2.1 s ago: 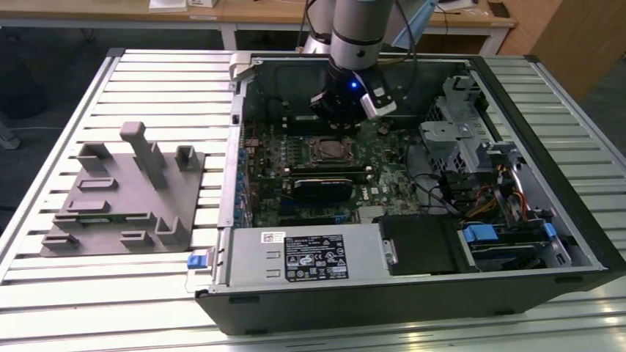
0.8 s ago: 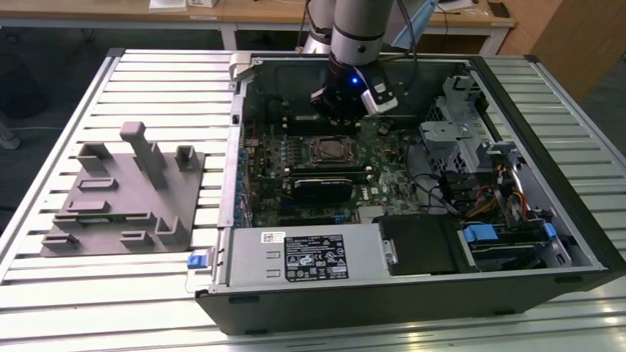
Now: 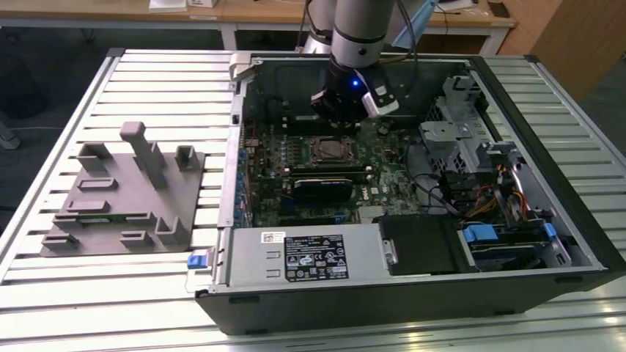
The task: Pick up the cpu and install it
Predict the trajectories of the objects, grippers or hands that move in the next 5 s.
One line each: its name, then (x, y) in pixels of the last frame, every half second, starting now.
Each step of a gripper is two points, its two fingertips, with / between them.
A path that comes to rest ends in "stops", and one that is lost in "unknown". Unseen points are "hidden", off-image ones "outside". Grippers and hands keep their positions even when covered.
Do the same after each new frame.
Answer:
gripper: (338, 137)/(338, 137) (338, 138)/(338, 138) (338, 138)/(338, 138) (338, 139)/(338, 139) (339, 140)/(338, 140) (339, 137)/(339, 137) (340, 131)/(340, 131) (341, 137)/(341, 137) (342, 142)/(342, 142) (343, 147)/(343, 147) (344, 153)/(344, 153)

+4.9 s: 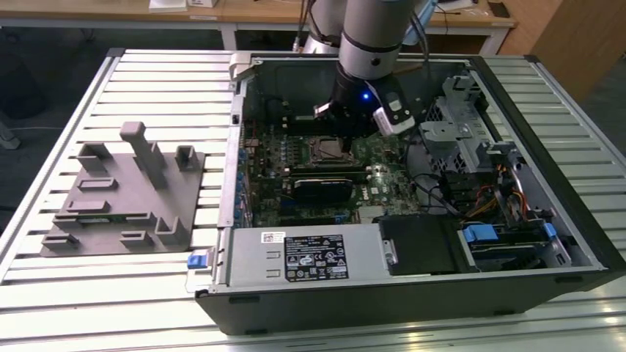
gripper: (344, 152)/(344, 152) (344, 156)/(343, 156) (337, 157)/(337, 157) (332, 158)/(332, 158) (331, 159)/(331, 159) (330, 158)/(330, 158) (328, 159)/(328, 159) (325, 159)/(325, 159) stops

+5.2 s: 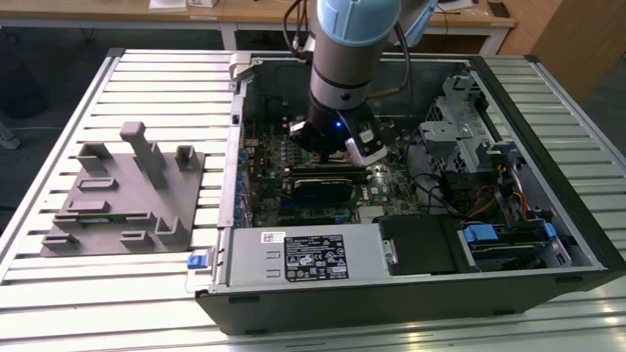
gripper: (323, 162)/(322, 162) (320, 163)/(320, 163) (318, 164)/(317, 164) (317, 166)/(317, 166) (317, 166)/(316, 166) (316, 167)/(316, 167) (314, 168)/(314, 168) stops

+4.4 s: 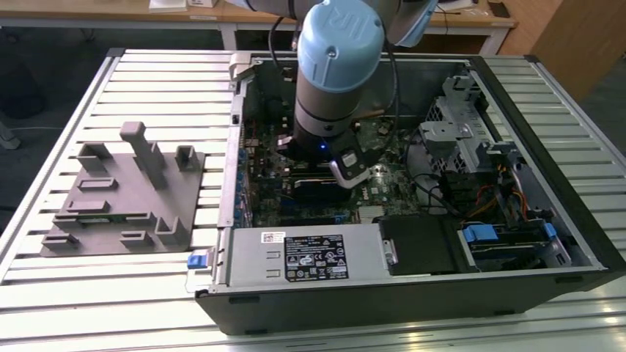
gripper: (311, 168)/(311, 168) (310, 167)/(310, 167) (309, 166)/(308, 166) (307, 165)/(307, 165) (307, 165)/(306, 165) (307, 165)/(306, 165) (307, 164)/(306, 164) (306, 164)/(306, 164) (307, 160)/(306, 160) (307, 156)/(306, 156) (307, 151)/(307, 151)

